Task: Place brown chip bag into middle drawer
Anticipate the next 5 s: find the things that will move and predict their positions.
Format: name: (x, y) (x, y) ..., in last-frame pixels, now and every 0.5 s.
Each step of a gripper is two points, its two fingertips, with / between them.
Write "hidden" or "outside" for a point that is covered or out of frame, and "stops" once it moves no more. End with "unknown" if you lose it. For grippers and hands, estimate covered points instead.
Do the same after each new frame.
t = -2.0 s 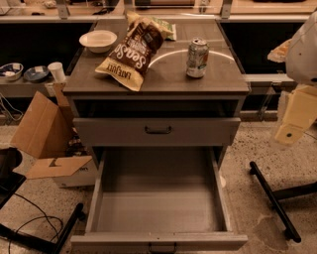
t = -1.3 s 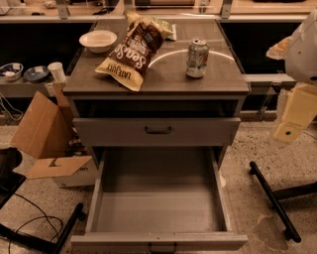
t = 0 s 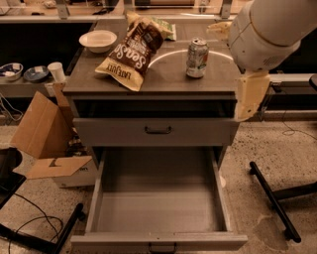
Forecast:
brown chip bag: (135, 51) (135, 51) (135, 51) (135, 51) (135, 51) (135, 51) (135, 51) (134, 52) (131, 51) (126, 50) (124, 49)
robot gripper with yellow fingers: (208, 30)/(238, 120) (189, 21)/(225, 101) (160, 13)/(204, 81) (138, 10)/(188, 66) (131, 8)/(183, 55) (121, 9)/(174, 47) (105, 14)/(159, 49) (105, 27)/(151, 53) (110, 34)/(143, 53) (117, 40)/(135, 49) (121, 42)/(131, 47)

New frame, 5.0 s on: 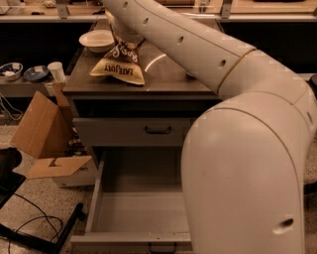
brown chip bag: (124, 49) (126, 36) (136, 52) (150, 81) (164, 111) (177, 169) (174, 187) (171, 163) (170, 163) (169, 171) (169, 181)
robot gripper with yellow fingers: (121, 42)/(131, 47) (120, 26)/(131, 30) (132, 41)/(142, 45) (150, 71)/(160, 76) (167, 101)/(177, 107) (176, 160)/(185, 169) (172, 178)/(180, 189) (169, 157)/(175, 168) (169, 158)/(174, 168) (167, 166)/(172, 176) (168, 174)/(172, 185)

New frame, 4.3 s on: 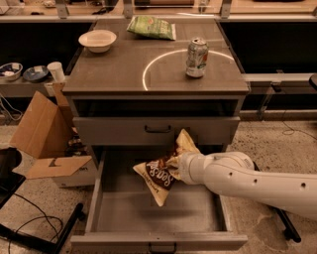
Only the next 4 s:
brown chip bag: (169, 168) (169, 177) (169, 187) (169, 193) (170, 194) (173, 197) stops
robot gripper with yellow fingers: (167, 163)/(172, 173) (168, 171)/(172, 182) (168, 180)/(172, 191) (168, 186)/(172, 196) (168, 187)/(171, 197) (168, 174)/(174, 210) (172, 165)/(178, 220) (185, 172)/(197, 232) (196, 176)/(212, 244)

